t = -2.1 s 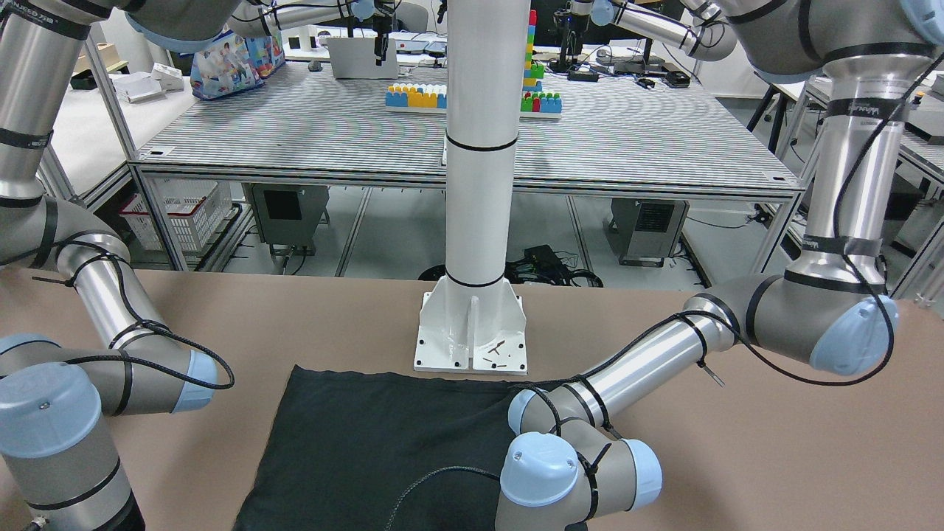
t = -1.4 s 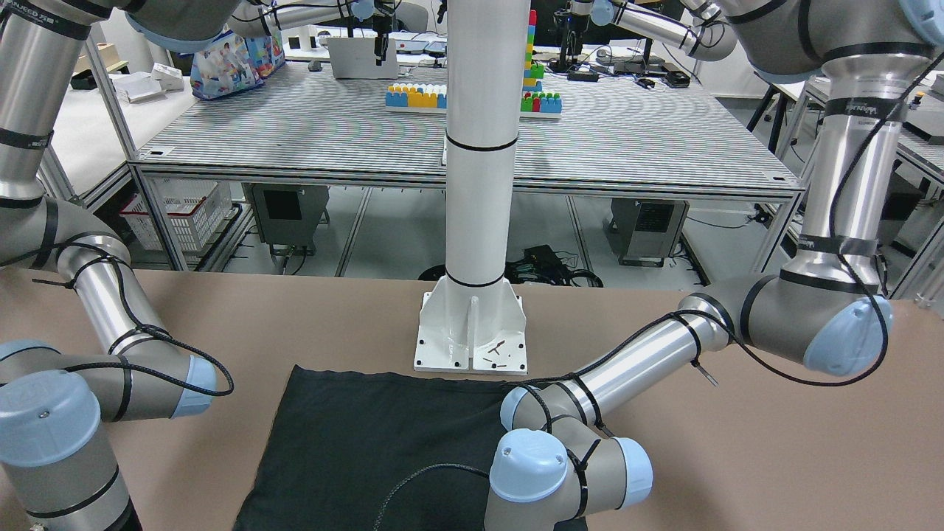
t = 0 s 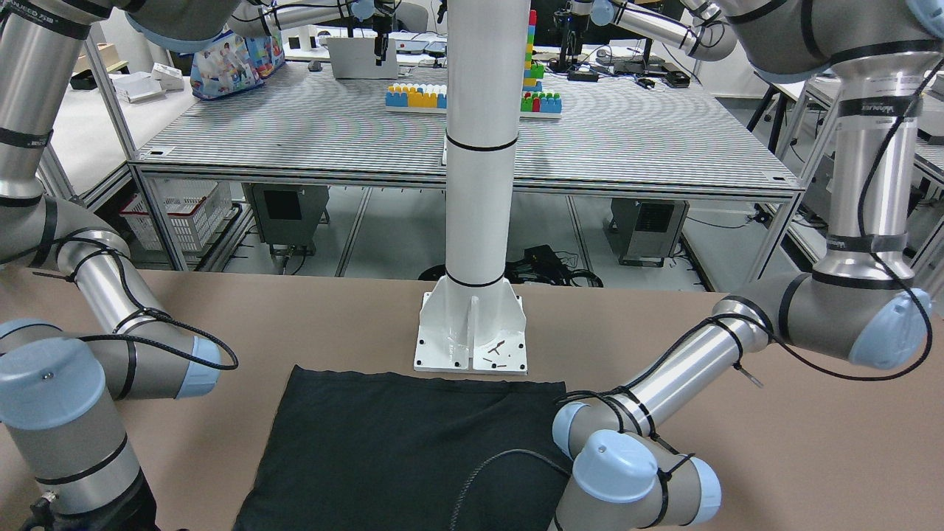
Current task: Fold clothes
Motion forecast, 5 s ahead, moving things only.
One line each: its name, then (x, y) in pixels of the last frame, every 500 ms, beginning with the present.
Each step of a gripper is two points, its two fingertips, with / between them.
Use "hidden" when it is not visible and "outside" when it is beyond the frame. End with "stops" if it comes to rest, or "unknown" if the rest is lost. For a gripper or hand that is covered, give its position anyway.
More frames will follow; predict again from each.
left gripper: outside outside (118, 468)/(174, 467) (124, 432)/(172, 426) (147, 408)/(190, 399) (194, 398)/(236, 390) (241, 389)/(281, 381) (253, 388)/(291, 379) (264, 386)/(302, 378) (277, 384)/(312, 378) (290, 382)/(313, 378)
right gripper: outside outside outside outside (583, 479)/(635, 490) (578, 471)/(628, 483) (572, 463)/(622, 476) (571, 462)/(621, 475) (570, 460)/(620, 474) stops

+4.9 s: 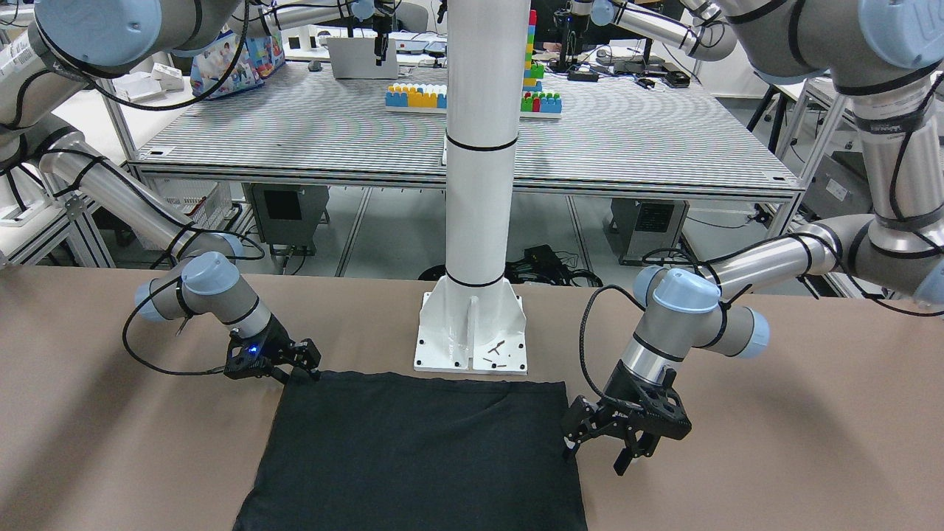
left gripper: (289, 382)/(316, 378) (295, 381)/(303, 379) (294, 379)/(298, 378) (297, 376)/(302, 375) (301, 373)/(305, 372) (300, 372)/(304, 370) (299, 371)/(304, 369) stops
right gripper: (566, 456)/(618, 472) (563, 453)/(614, 471) (554, 440)/(605, 457) (542, 404)/(587, 419) (530, 372)/(569, 385) (524, 370)/(561, 385) (526, 374)/(560, 387) (532, 378)/(561, 390) (538, 383)/(562, 393) (538, 383)/(553, 389) (538, 382)/(543, 384)

